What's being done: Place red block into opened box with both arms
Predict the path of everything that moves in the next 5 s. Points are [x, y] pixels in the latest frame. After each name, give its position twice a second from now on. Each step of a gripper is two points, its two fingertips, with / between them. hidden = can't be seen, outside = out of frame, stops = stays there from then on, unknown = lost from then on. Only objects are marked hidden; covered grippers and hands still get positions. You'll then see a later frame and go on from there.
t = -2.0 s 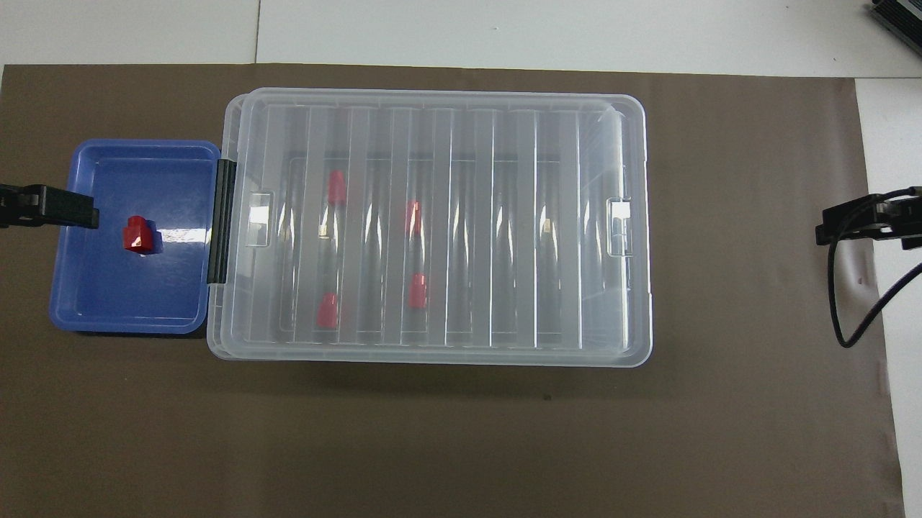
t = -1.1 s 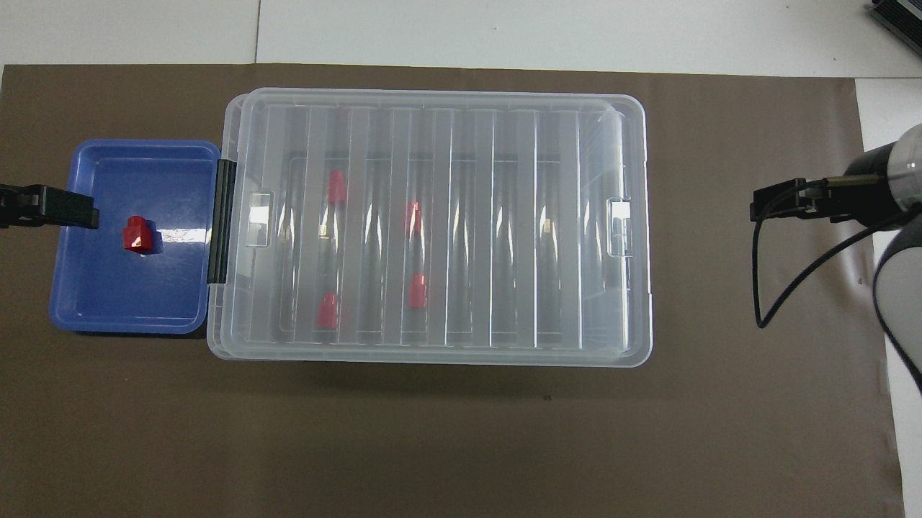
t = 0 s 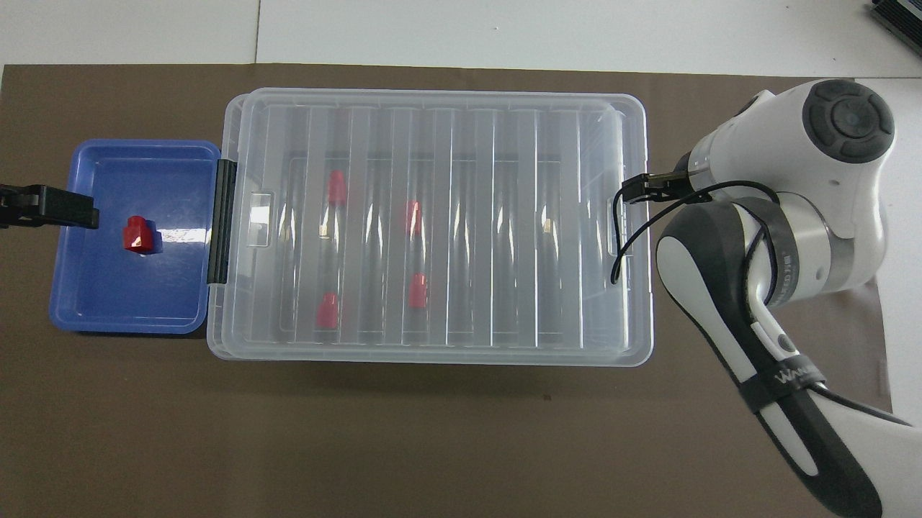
clear ribbed plastic lid: [438, 226] [465, 224] [499, 225] [531, 227] [554, 228] [573, 229] [581, 229] stops
robot's left gripper: [88, 217]/[2, 217] [88, 217]/[2, 217] [88, 217]/[2, 217] [88, 217]/[2, 217] [88, 217]/[3, 217] [88, 217]/[3, 217] [88, 217]/[3, 217] [89, 218]/[3, 218] [85, 214]/[5, 217] [93, 224]/[17, 226] [84, 229]/[19, 234]
robot's right gripper: [693, 193]/[634, 196] [718, 189]/[657, 194] [752, 190]/[689, 193] [788, 197]/[722, 199] [816, 196]/[749, 200] [834, 197]/[765, 201] [845, 198]/[775, 202] [857, 197]/[783, 201] [861, 194]/[786, 193] [874, 222]/[800, 213] [892, 243]/[815, 233]

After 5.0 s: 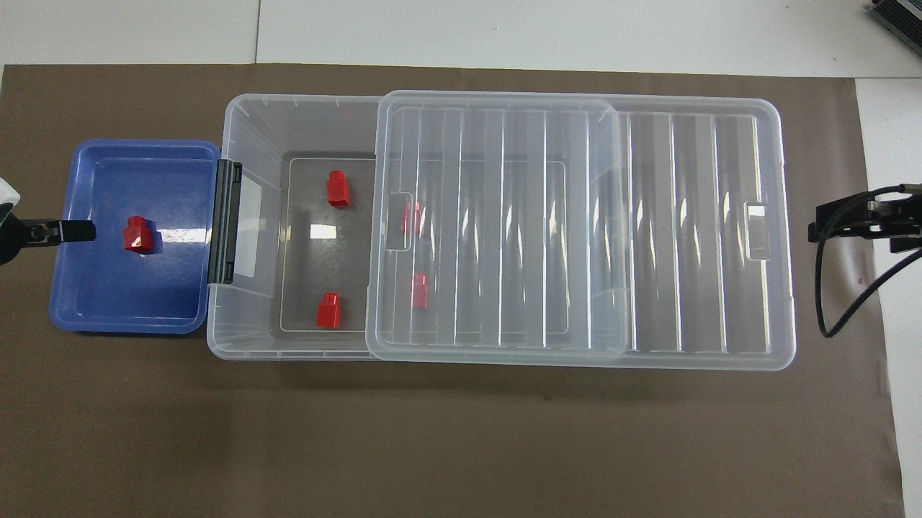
red block: [138, 235] [138, 235] [138, 235] [138, 235] [131, 233] [67, 222] [100, 209] [178, 208] [239, 220] [279, 235] [311, 246]
robot's left gripper: [86, 229]/[21, 234] [118, 226]/[59, 231] [149, 226]/[97, 230] [148, 225]/[108, 229] [138, 225]/[120, 227] [82, 210]/[60, 212] [101, 195]/[77, 201] [198, 189]/[175, 198] [253, 207]/[232, 215] [287, 220]/[267, 226] [329, 237]/[311, 241]

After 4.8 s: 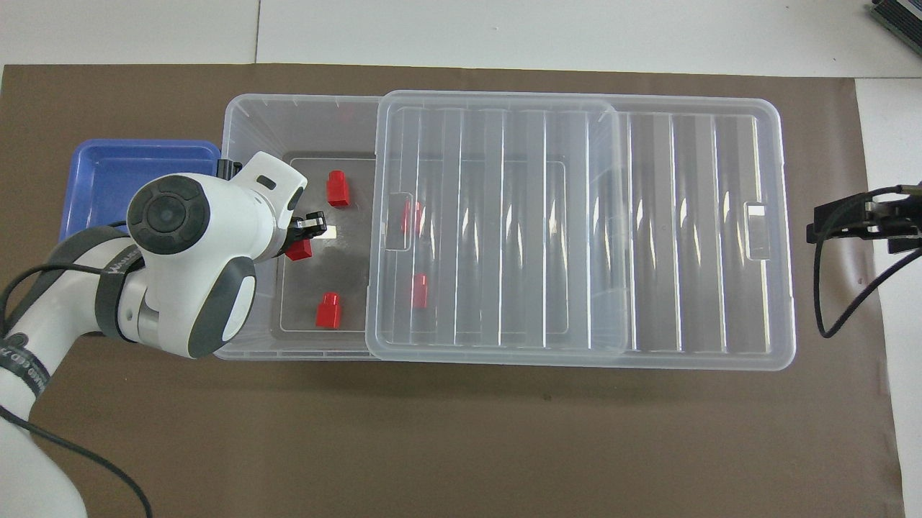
clear ribbed plastic lid: [581, 229] [581, 229] [581, 229] [581, 229] [581, 229] [581, 229] [581, 229] [575, 229] [544, 227] [503, 226] [470, 226]
red block: [298, 245] [331, 249] stops
robot's left gripper: [308, 230]/[289, 235] [336, 238]/[318, 241] [340, 236]/[318, 241] [349, 234]/[300, 245] [317, 217]/[259, 234] [218, 191]/[145, 210] [94, 214]/[7, 220] [54, 228]/outside [67, 221]/outside [75, 221]/outside [77, 226]/outside
robot's right gripper: [890, 244]/[813, 234] [889, 244]/[813, 235] [889, 245]/[813, 235] [883, 242]/[814, 235] [859, 239]/[839, 239] [860, 224]/[859, 224] [816, 216]/[816, 216] [782, 209]/[781, 209] [754, 206]/[754, 206] [707, 203]/[707, 204] [677, 207]/[677, 207]

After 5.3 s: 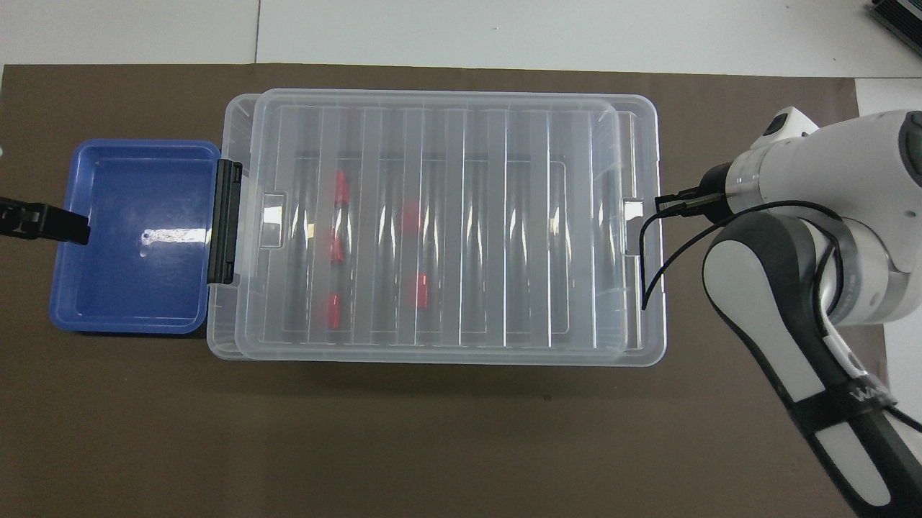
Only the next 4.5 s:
clear ribbed plastic lid: [454, 226] [441, 226] [432, 226] stops
robot's right gripper: [662, 208]/[661, 208] [645, 210]/[645, 210] [647, 209]/[646, 209] [732, 185]/[692, 193] [815, 199]/[744, 208] [874, 241]/[796, 239] [873, 249]/[795, 246] [873, 257]/[795, 254] [877, 257]/[798, 254] [880, 257]/[801, 254]

